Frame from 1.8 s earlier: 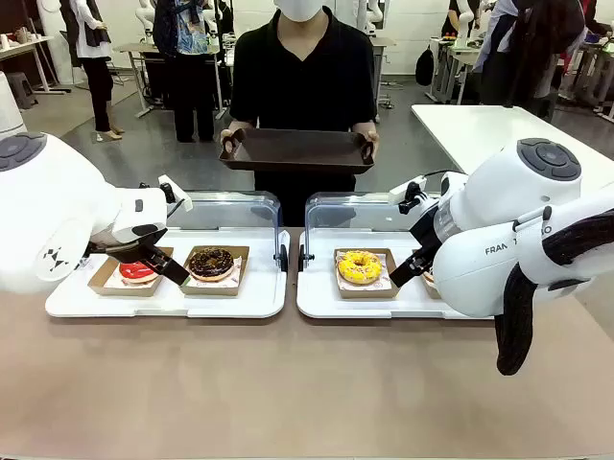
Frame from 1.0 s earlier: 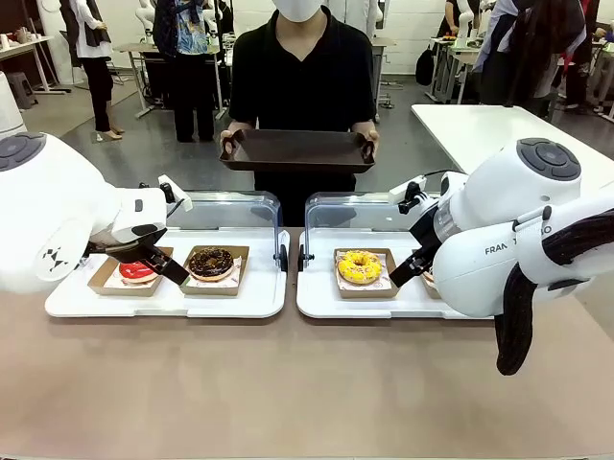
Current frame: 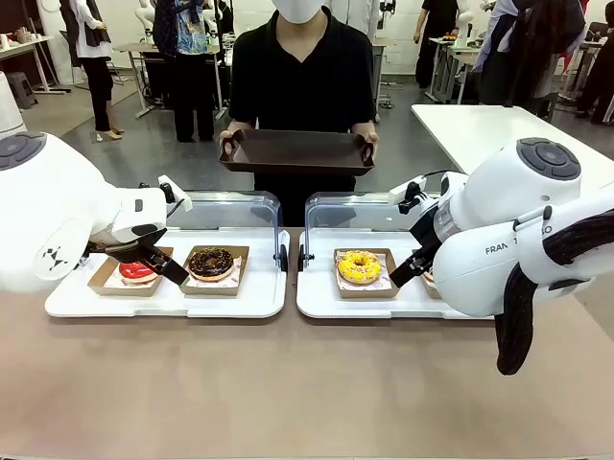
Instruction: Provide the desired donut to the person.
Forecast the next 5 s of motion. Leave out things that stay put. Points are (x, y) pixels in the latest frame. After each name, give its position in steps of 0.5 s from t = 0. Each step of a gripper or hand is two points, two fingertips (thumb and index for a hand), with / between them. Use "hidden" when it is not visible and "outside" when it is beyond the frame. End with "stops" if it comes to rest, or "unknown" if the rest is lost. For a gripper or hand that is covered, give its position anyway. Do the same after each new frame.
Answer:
human hand on the right: (367, 136)/(370, 157) (365, 135)/(368, 157) (364, 136)/(366, 157) (366, 136)/(370, 156) (369, 137)/(372, 157) (370, 138)/(373, 157) (370, 136)/(372, 156) (371, 135)/(372, 157) (371, 134)/(372, 159) (371, 133)/(372, 161) (423, 119)/(433, 141)
robot's left gripper: (186, 284)/(155, 263) (158, 239)/(124, 218) (139, 198)/(106, 177) (140, 198)/(107, 177) (103, 179)/(89, 167) (46, 157)/(64, 153) (11, 146)/(29, 145) outside outside stops
robot's right gripper: (427, 260)/(395, 282) (447, 219)/(412, 240) (456, 182)/(417, 203) (453, 182)/(418, 202) (486, 166)/(490, 175) (533, 163)/(565, 167) (590, 128)/outside (606, 146)/outside stops

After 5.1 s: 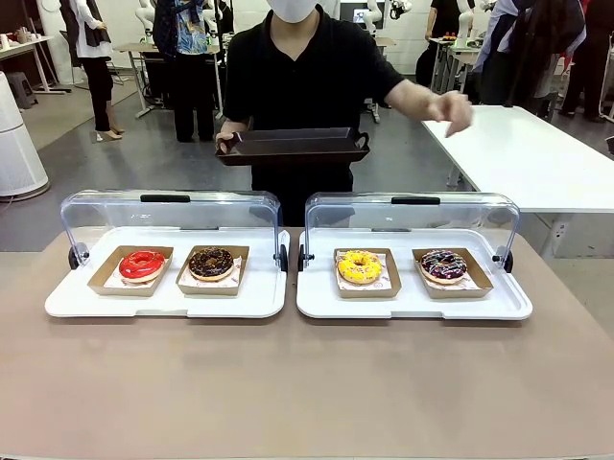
dark brown serving tray: (293, 147) (287, 147) (283, 147) (280, 148) (276, 150) (278, 151) (285, 152) (289, 153) stops
human hand on the left: (231, 135)/(224, 151) (228, 136)/(220, 153) (224, 136)/(217, 154) (221, 137)/(213, 154) (218, 138)/(210, 155) (220, 139)/(212, 155) (227, 138)/(219, 155) (231, 139)/(222, 155) stops
human hand on the right: (436, 116)/(448, 135) (449, 139)/(460, 164) (456, 153)/(467, 181) (453, 152)/(465, 180) (450, 151)/(463, 179) (450, 151)/(464, 178) (454, 153)/(467, 180) (457, 156)/(469, 184) (455, 159)/(466, 187) stops
robot's right gripper: (610, 148)/outside (610, 148)/outside (610, 148)/outside (610, 148)/outside (589, 167)/(612, 182) (519, 236)/(541, 269) (509, 277)/(530, 313) (508, 276)/(529, 312) (505, 278)/(525, 313) (479, 287)/(492, 318) (480, 281)/(492, 310)

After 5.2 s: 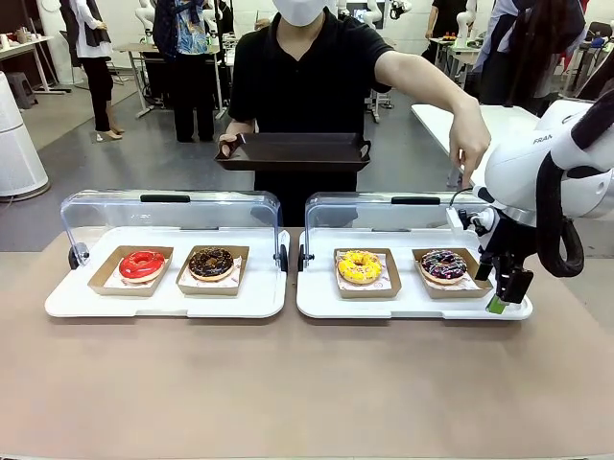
cardboard box with purple white-drizzled donut: (451, 272) (451, 272) (451, 272) (451, 272) (451, 272) (451, 272) (451, 272) (452, 273) (449, 277) (456, 287) (456, 246)
human hand on the right: (455, 163)/(465, 189) (454, 162)/(464, 189) (453, 163)/(463, 191) (453, 165)/(463, 193) (454, 165)/(463, 193) (453, 163)/(462, 191) (447, 156)/(457, 182) (420, 133)/(437, 142) (385, 142)/(390, 158) (371, 146)/(371, 174) (369, 140)/(371, 163)
robot's right gripper: (480, 281)/(492, 311) (478, 280)/(490, 310) (477, 279)/(487, 310) (479, 275)/(488, 304) (478, 278)/(487, 305) (475, 279)/(484, 306) (474, 294)/(475, 298) (473, 294)/(476, 299) (472, 297)/(472, 297) (488, 303)/(488, 303) (501, 260)/(502, 261)

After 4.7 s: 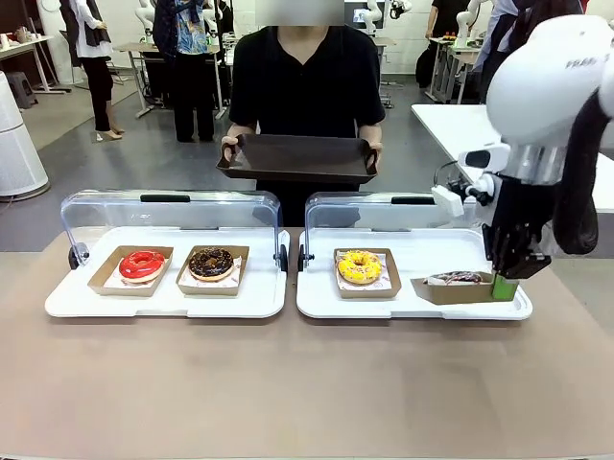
cardboard box with purple white-drizzled donut: (462, 288) (452, 217) (438, 171) (423, 164) (425, 163) (425, 163) (421, 159) (397, 140) (359, 132) (348, 140) (350, 154)
dark brown serving tray: (296, 159) (296, 151) (293, 150) (287, 158) (287, 166) (290, 169) stops
human hand on the left: (236, 141)/(228, 159) (233, 135)/(225, 152) (225, 134)/(217, 151) (213, 142)/(204, 161) (209, 148)/(199, 169) (211, 150)/(202, 170) stops
human hand on the right: (370, 146)/(370, 171) (367, 137)/(371, 159) (368, 134)/(373, 155) (373, 141)/(376, 163) (376, 148)/(379, 173) (380, 150)/(381, 175) (382, 151)/(384, 176) (382, 153)/(382, 178) (383, 151)/(384, 177) stops
robot's right gripper: (499, 295)/(499, 296) (495, 225)/(495, 225) (463, 174)/(463, 174) (454, 169)/(455, 170) (456, 169)/(456, 169) (456, 169)/(456, 169) (456, 169)/(456, 169) (424, 146)/(424, 147) (375, 138)/(375, 138) (364, 145)/(364, 145) (365, 163)/(365, 163)

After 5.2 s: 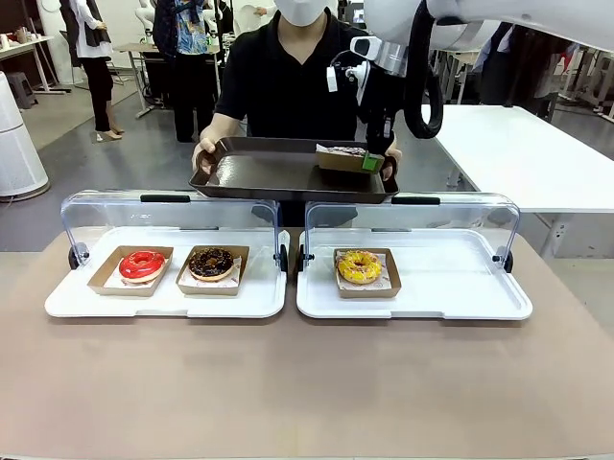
dark brown serving tray: (295, 171) (296, 172) (295, 172) (289, 171) (289, 165) (293, 158) (300, 157) stops
human hand on the left: (214, 149)/(206, 172) (215, 151)/(208, 173) (213, 151)/(206, 172) (207, 153)/(201, 174) (209, 147)/(204, 168) (217, 141)/(212, 161) (232, 143)/(227, 160) stops
human hand on the right: (387, 151)/(387, 177) (390, 154)/(389, 177) (388, 153)/(388, 176) (378, 152)/(382, 174) (374, 146)/(379, 167) (372, 139)/(377, 159) (370, 138)/(375, 158) stops
robot's right gripper: (367, 167)/(368, 169) (368, 166)/(370, 176) (368, 160)/(374, 178) (371, 156)/(378, 175) (458, 151)/(479, 172) (502, 184)/(524, 210) (503, 183)/(525, 209) (503, 183)/(525, 209) (503, 183)/(525, 209) (506, 172)/(527, 196) (565, 152)/(602, 167)

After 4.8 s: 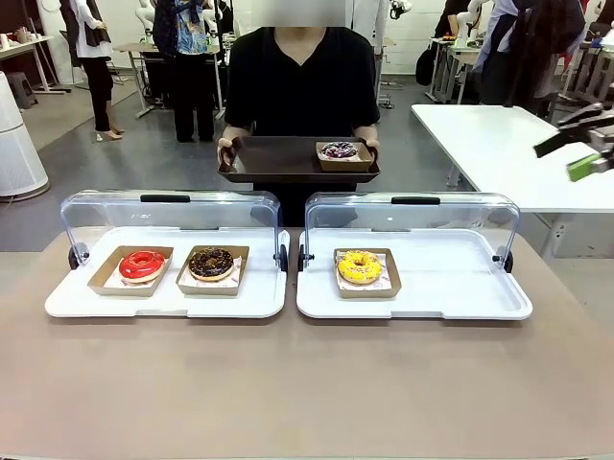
cardboard box with purple white-drizzled donut: (344, 156) (344, 156) (344, 156) (343, 156) (338, 155) (332, 153) (328, 154) (324, 156) (319, 158) (325, 156) (332, 157)
dark brown serving tray: (298, 160) (298, 159) (298, 160) (298, 160) (293, 158) (288, 157) (283, 157) (279, 159) (274, 161) (280, 160) (286, 159)
human hand on the left: (230, 144)/(227, 163) (231, 143)/(227, 162) (235, 144)/(229, 163) (239, 145)/(230, 164) (235, 144)/(226, 163) (232, 143)/(222, 162) (227, 143)/(218, 163) (223, 145)/(213, 164) (218, 146)/(208, 165) (223, 144)/(213, 163) (231, 141)/(220, 161)
human hand on the right: (367, 143)/(371, 161) (367, 142)/(371, 160) (376, 139)/(379, 162) (385, 136)/(387, 164) (377, 148)/(379, 177) (369, 160)/(372, 190) (364, 165)/(367, 196) (361, 166)/(364, 198) (358, 167)/(361, 199) (360, 164)/(362, 195) (359, 162)/(359, 193)
robot's right gripper: (533, 155)/(562, 176) (594, 149)/outside (598, 132)/outside (595, 140)/outside (595, 140)/outside (595, 140)/outside (595, 140)/outside (595, 140)/outside (595, 140)/outside (542, 158)/(574, 177) (437, 201)/(455, 228)

